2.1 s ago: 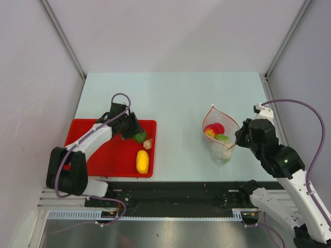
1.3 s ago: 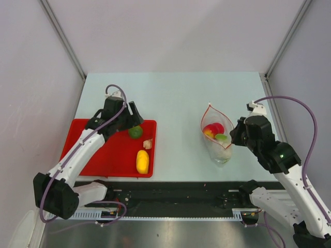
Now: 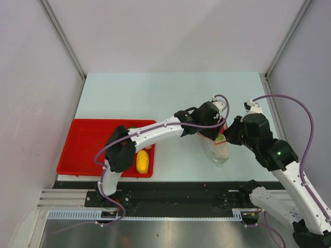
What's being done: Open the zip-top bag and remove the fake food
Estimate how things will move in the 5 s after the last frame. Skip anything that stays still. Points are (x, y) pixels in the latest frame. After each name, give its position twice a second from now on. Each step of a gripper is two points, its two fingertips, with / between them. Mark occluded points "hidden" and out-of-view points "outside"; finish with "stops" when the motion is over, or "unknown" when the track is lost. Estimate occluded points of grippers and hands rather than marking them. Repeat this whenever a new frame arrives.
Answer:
red-yellow apple: (209, 133) (208, 135) (207, 140) (207, 139) (210, 132) (187, 128) (133, 141) (130, 163) (130, 158) (124, 146) hidden
red tomato: (218, 131) (217, 127) hidden hidden (211, 133) stops
robot's left gripper: (206, 129)/(217, 135) (200, 126)/(214, 134) (200, 129)/(212, 136) (201, 133)/(210, 139) (214, 126)/(224, 130) (189, 104)/(199, 108) (125, 138)/(135, 134) (122, 165)/(130, 157) (126, 151)/(136, 140) (142, 132)/(153, 125) (206, 127)/(209, 127)

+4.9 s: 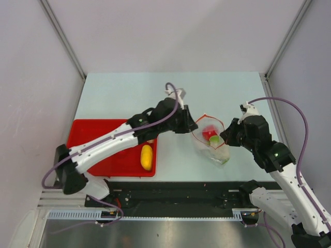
clear zip-top bag with orange zipper: (211, 140) (211, 141) (213, 142) (214, 143) (216, 143) (217, 144) (216, 145) (214, 136) (209, 128) (214, 133) (219, 137)
white cauliflower with green leaves: (219, 149) (219, 150) (219, 150) (220, 150) (220, 148) (220, 148) (220, 143) (211, 126) (209, 117) (216, 121) (182, 125)
red tomato: (210, 133) hidden (209, 136) (209, 137) (210, 137) (210, 139) (209, 143) (203, 139) (195, 140) (208, 149) (216, 153)
robot's left gripper: (193, 126)/(197, 126) (216, 140)/(218, 140) (210, 146)/(225, 146) (212, 145)/(227, 144) (221, 145)/(221, 145) (218, 140)/(218, 140) (218, 142)/(218, 142) (209, 125)/(209, 125) (199, 114)/(199, 114) (221, 120)/(221, 120) (180, 123)/(180, 123)
robot's right gripper: (222, 134)/(222, 134) (220, 133)/(220, 133) (221, 135)/(221, 135) (222, 136)/(222, 136) (225, 139)/(225, 139) (228, 141)/(228, 141) (231, 140)/(231, 140) (234, 141)/(234, 141) (229, 133)/(229, 133) (232, 134)/(232, 134) (237, 135)/(237, 135)

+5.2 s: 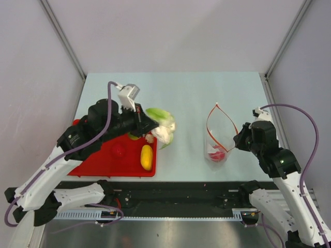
clear zip-top bag with orange zipper: (220, 137) (219, 137) (216, 137) (214, 137) (216, 139) (219, 144) (221, 152) (227, 156) (229, 158) (229, 157) (229, 155)
red-yellow apple: (119, 151) hidden hidden hidden (83, 134) stops
white cauliflower with green leaves: (161, 127) (137, 139) (139, 137) stops
red tomato: (216, 153) (216, 153) (216, 153) (216, 153) (217, 152) (222, 156) (226, 160) (230, 163) (234, 165) (234, 161) (233, 156)
green lime: (134, 133) hidden (123, 132) (122, 133) hidden (122, 133) stops
yellow oblong fruit: (147, 157) (137, 161) (124, 153) (124, 152) (124, 152) hidden hidden (124, 152) stops
small garlic bulb: (150, 138) (150, 138) (150, 130) (150, 130) hidden hidden hidden (150, 130) stops
robot's left gripper: (158, 123)/(158, 123) (121, 141)/(121, 141) (121, 143)/(128, 138) (183, 109)/(188, 108) (219, 125)/(219, 125) (216, 142)/(218, 142) (217, 151)/(225, 154) (223, 159)/(233, 163) (225, 162)/(239, 167) (229, 160)/(241, 163) (223, 156)/(236, 161)
robot's right gripper: (235, 138)/(235, 138) (232, 138)/(233, 138) (228, 140)/(229, 140) (226, 138)/(226, 138) (229, 136)/(229, 136) (232, 141)/(232, 141) (235, 144)/(235, 144) (242, 152)/(242, 152) (242, 154)/(242, 154) stops

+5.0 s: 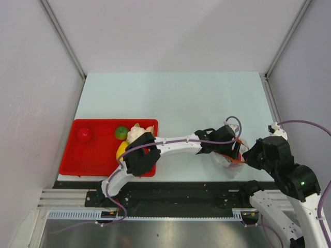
clear zip-top bag with orange zipper: (230, 157) (226, 145) (220, 136) (218, 138) (220, 128) (220, 126) (219, 126) (221, 124) (223, 131) (231, 126) (247, 117)
red tomato: (234, 157) (230, 148) (224, 142) (221, 142) (229, 128) (228, 130) (230, 128) (232, 121) (210, 125) (151, 135) hidden
robot's left gripper: (225, 157)/(237, 161) (221, 146)/(234, 151) (217, 141)/(230, 142) (211, 147)/(224, 151) (220, 128)/(232, 135) (219, 130)/(229, 135) (224, 132)/(232, 132) (233, 122)/(234, 121) (206, 123)/(212, 124) (139, 147)/(151, 144) (132, 160)/(145, 157)
robot's right gripper: (244, 154)/(244, 154) (240, 151)/(240, 151) (236, 141)/(236, 141) (239, 132)/(239, 132) (237, 134)/(237, 134) (239, 134)/(239, 134) (237, 138)/(237, 138) (239, 140)/(239, 140) (243, 139)/(243, 139) (246, 133)/(246, 133) (257, 120)/(257, 120)

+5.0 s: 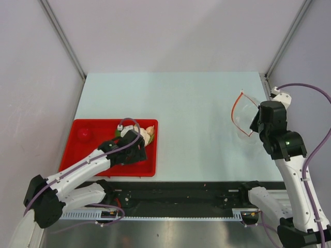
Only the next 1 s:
clear zip-top bag with orange zipper: (247, 117) (235, 115) (223, 128)
robot's left gripper: (132, 160)/(145, 157) (136, 153)/(152, 152) (152, 150)/(163, 153)
robot's right gripper: (257, 120)/(257, 120) (235, 114)/(239, 115) (217, 114)/(235, 121)

